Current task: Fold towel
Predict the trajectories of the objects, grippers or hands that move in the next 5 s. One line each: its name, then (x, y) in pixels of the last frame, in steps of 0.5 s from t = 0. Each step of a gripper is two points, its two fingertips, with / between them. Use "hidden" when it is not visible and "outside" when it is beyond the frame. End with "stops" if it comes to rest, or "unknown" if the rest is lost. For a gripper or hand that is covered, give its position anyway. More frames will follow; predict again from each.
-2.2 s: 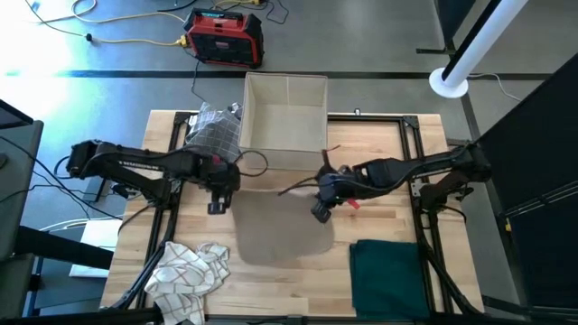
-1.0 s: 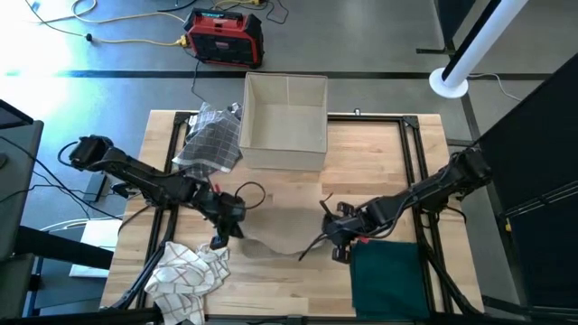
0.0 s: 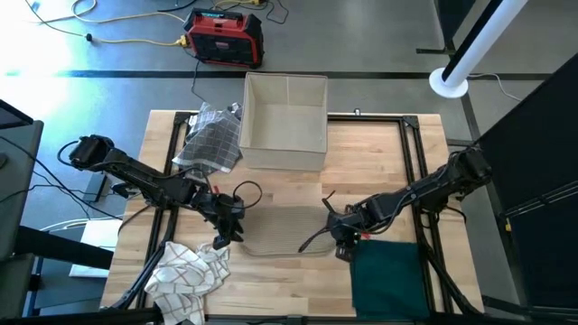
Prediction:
left gripper: (242, 241)/(244, 232) (226, 235)/(232, 224) (229, 235)/(234, 225) (243, 233)/(246, 227) (256, 231)/(257, 228) (264, 228)/(265, 224) (265, 226)/(266, 222) (252, 219)/(253, 208) (266, 214)/(265, 203) (270, 215)/(269, 205) (255, 212)/(254, 202)
right gripper: (327, 234)/(324, 225) (323, 227)/(323, 218) (318, 231)/(316, 221) (320, 223)/(319, 217) (316, 218)/(316, 214) (291, 221)/(290, 218) (275, 222)/(274, 219) (279, 220)/(281, 213) (297, 234)/(296, 223) (304, 233)/(303, 222) (303, 219)/(304, 209)

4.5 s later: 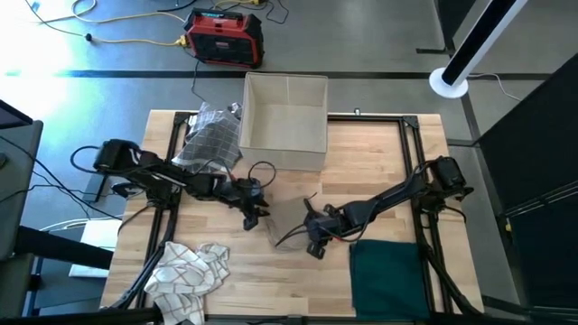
beige ribbed cloth: (292, 224) (294, 225) (294, 227) (294, 228) (323, 246) (359, 267) (383, 279) (389, 277) (396, 274) stops
left gripper: (270, 215)/(269, 205) (255, 212)/(254, 202) (250, 211)/(249, 201) (248, 210)/(247, 200) (250, 206)/(250, 197) (254, 202)/(253, 192) (256, 199)/(256, 189) (256, 198)/(256, 188) (256, 196)/(256, 186) (256, 196)/(256, 186) (253, 201)/(252, 191)
right gripper: (304, 233)/(303, 222) (303, 219)/(304, 209) (297, 214)/(297, 205) (292, 214)/(292, 209) (316, 230)/(317, 227) (348, 251)/(349, 247) (368, 262)/(370, 259) (371, 262)/(373, 258) (374, 261)/(376, 258) (370, 263)/(373, 253) (358, 252)/(363, 241)

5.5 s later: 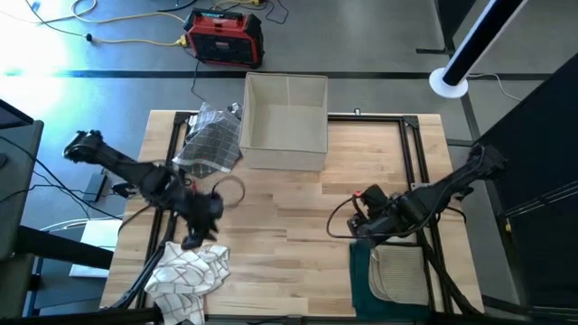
white checked towel: (187, 280) (187, 280) (187, 279) (207, 268) (264, 235) (318, 201) (317, 205) (316, 210) stops
left gripper: (214, 241)/(219, 232) (200, 260)/(211, 253) (199, 267)/(209, 263) (231, 246)/(234, 245) (266, 210)/(270, 207) (271, 183)/(277, 176) (269, 193)/(277, 187) (268, 204)/(277, 197) (265, 198)/(274, 192) (262, 193)/(270, 189) (262, 192)/(267, 188)
right gripper: (351, 233)/(355, 222) (352, 231)/(356, 220) (353, 230)/(358, 220) (353, 230)/(358, 220) (351, 227)/(356, 218) (347, 226)/(352, 215) (327, 216)/(332, 200) (307, 206)/(312, 186) (301, 197)/(310, 183) (301, 191)/(309, 180) (304, 192)/(308, 184)

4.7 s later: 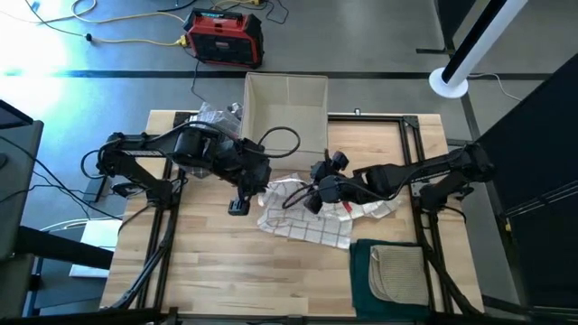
white checked towel: (319, 211) (319, 211) (311, 206) (301, 196) (296, 196) (265, 177) (294, 208) (302, 217) (304, 220) (306, 223) (307, 223)
left gripper: (262, 192)/(268, 188) (263, 191)/(266, 189) (238, 172)/(241, 169) (239, 153)/(242, 150) (238, 130)/(240, 127) (187, 104)/(188, 100) (247, 180)/(251, 176) (256, 197)/(261, 193) (251, 200)/(258, 194) (247, 203)/(256, 196) (239, 213)/(251, 202)
right gripper: (304, 190)/(311, 179) (304, 193)/(307, 188) (319, 181)/(320, 178) (327, 169)/(328, 165) (318, 193)/(320, 189) (307, 167)/(313, 161) (335, 213)/(337, 205) (344, 227)/(346, 219) (349, 233)/(352, 224) (354, 239)/(357, 230) (357, 238)/(360, 229)

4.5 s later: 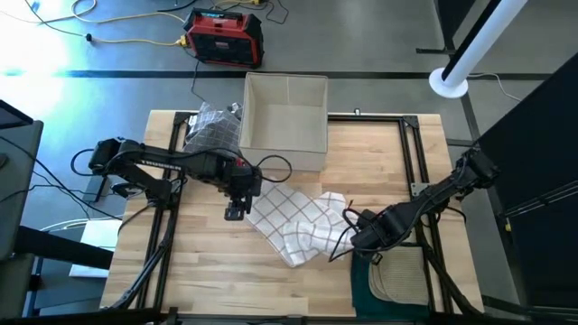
left gripper: (247, 203)/(256, 196) (239, 213)/(251, 202) (232, 223)/(247, 209) (235, 228)/(250, 211) (240, 223)/(247, 204) (232, 205)/(236, 198) (230, 203)/(232, 200) (229, 208)/(231, 204) (230, 205)/(232, 202) stops
right gripper: (354, 239)/(357, 230) (357, 238)/(360, 229) (360, 238)/(363, 228) (361, 237)/(365, 227) (356, 237)/(361, 227) (331, 226)/(334, 213) (300, 225)/(306, 215) (289, 226)/(299, 224) (286, 241)/(299, 239) (281, 231)/(292, 231) (278, 238)/(286, 238)

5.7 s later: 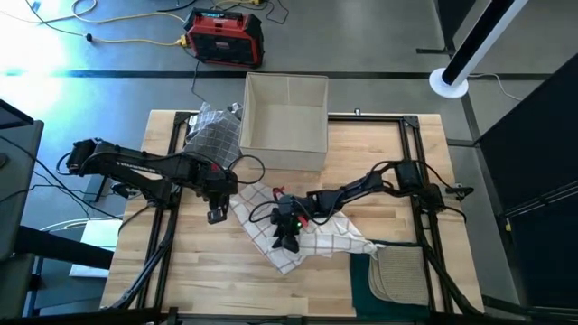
white checked towel: (295, 228) (297, 225) (298, 222) (296, 213) (281, 181) (266, 149) (267, 138) (247, 195) (240, 244) (254, 245) (266, 237)
left gripper: (230, 203)/(233, 200) (227, 197)/(230, 194) (224, 192)/(227, 189) (217, 179)/(218, 177) (189, 143)/(190, 139) (162, 106)/(163, 102) (120, 92)/(121, 88) (120, 143)/(122, 140) (107, 177)/(111, 174) (91, 183)/(94, 179) (78, 171)/(80, 167)
right gripper: (274, 247)/(278, 247) (288, 228)/(291, 226) (303, 208)/(305, 205) (318, 184)/(319, 180) (334, 141)/(335, 137) (350, 97)/(352, 94) (373, 90)/(375, 87) (373, 204)/(374, 200) (375, 260)/(375, 256) (417, 269)/(417, 265) (443, 271)/(443, 266)

